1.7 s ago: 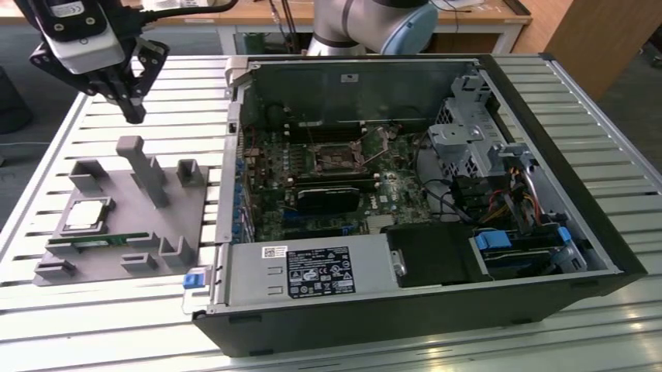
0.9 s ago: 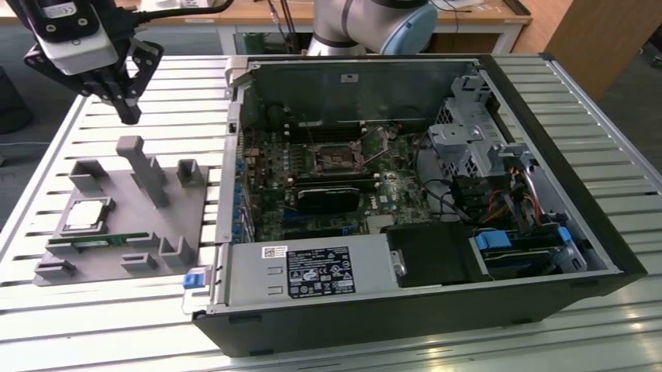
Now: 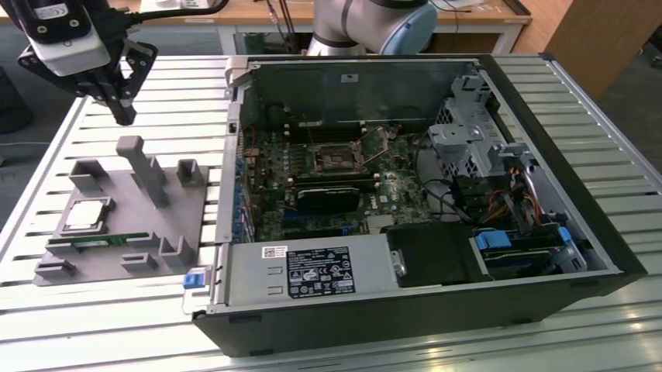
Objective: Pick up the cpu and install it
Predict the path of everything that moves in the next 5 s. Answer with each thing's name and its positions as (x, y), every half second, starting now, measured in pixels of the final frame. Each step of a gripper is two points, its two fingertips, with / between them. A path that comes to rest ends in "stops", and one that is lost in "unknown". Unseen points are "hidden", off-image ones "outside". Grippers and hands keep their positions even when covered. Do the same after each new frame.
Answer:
gripper: (131, 130)/(130, 130) (127, 130)/(126, 131) (122, 131)/(121, 131) (114, 132)/(114, 132) (105, 133)/(105, 133) (98, 133)/(98, 133) (91, 134)/(91, 134) (86, 134)/(85, 134) (80, 135)/(79, 135) (74, 136)/(73, 136) (68, 136)/(67, 136)

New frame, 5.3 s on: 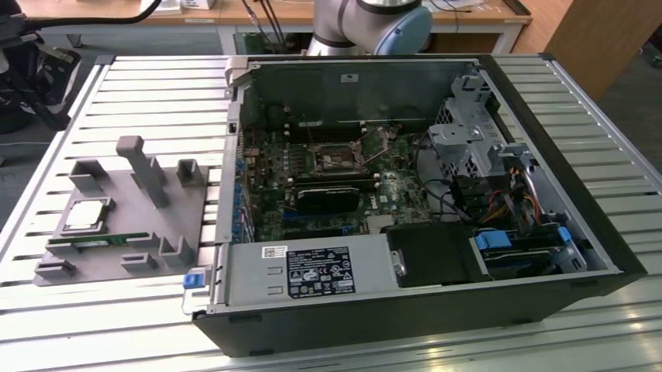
gripper: (64, 137)/(64, 137) (59, 137)/(58, 137) (55, 138)/(54, 138) (51, 138)/(50, 138) (49, 139)/(49, 139) (50, 140)/(49, 140) (51, 142)/(51, 142) (54, 146)/(53, 146) (55, 149)/(54, 149) stops

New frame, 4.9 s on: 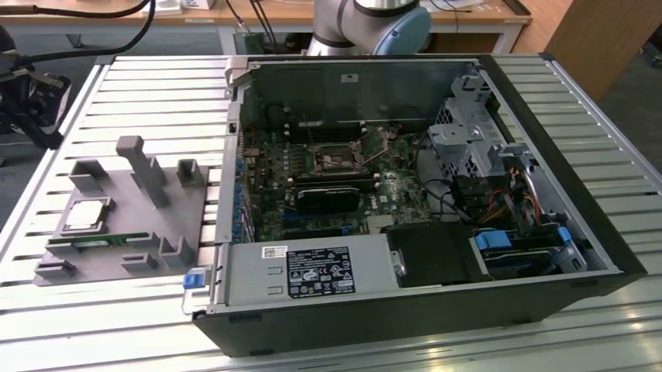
gripper: (54, 154)/(54, 154) (64, 159)/(48, 159) (71, 163)/(40, 163) (73, 164)/(28, 164) (74, 168)/(29, 168) (75, 169)/(30, 169) (75, 169)/(31, 170) stops

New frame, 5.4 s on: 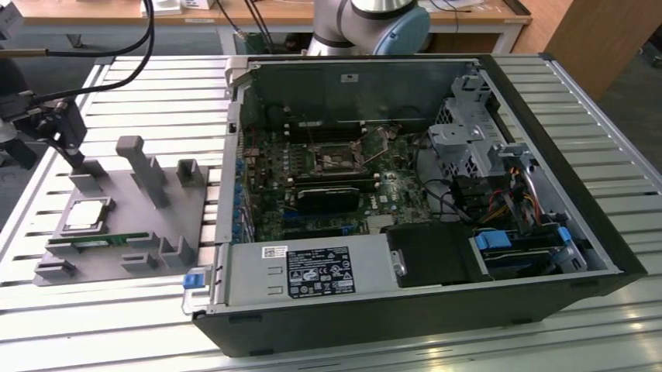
gripper: (79, 173)/(35, 173) (80, 175)/(37, 175) (81, 177)/(38, 177) (83, 178)/(40, 179) (84, 180)/(41, 180) (85, 181)/(43, 182) (86, 183)/(44, 183) (87, 184)/(45, 184) stops

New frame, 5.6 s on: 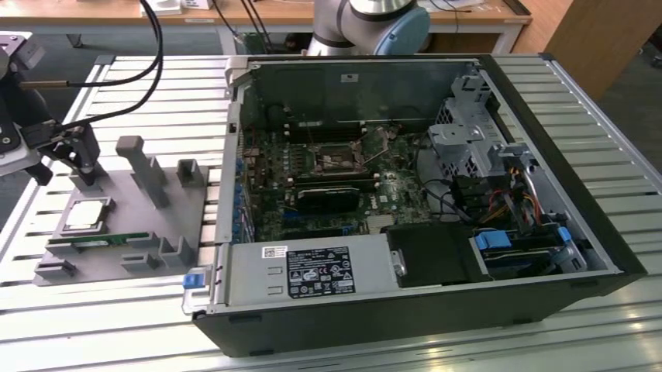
gripper: (92, 189)/(50, 190) (93, 190)/(52, 191) (93, 192)/(52, 193) (92, 194)/(51, 195) (93, 196)/(52, 197) (94, 198)/(54, 198) (95, 199)/(54, 200) (97, 202)/(52, 203) (97, 205)/(53, 207) (98, 209)/(54, 211) (99, 212)/(55, 214)

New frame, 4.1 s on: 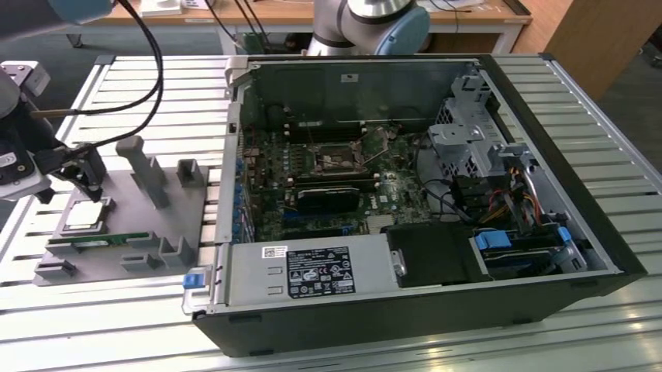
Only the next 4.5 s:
gripper: (97, 206)/(53, 208) (98, 209)/(54, 211) (99, 212)/(55, 214) (101, 214)/(58, 216) (103, 216)/(60, 218) (104, 219)/(62, 221) (104, 222)/(62, 224) (103, 222)/(66, 224) stops

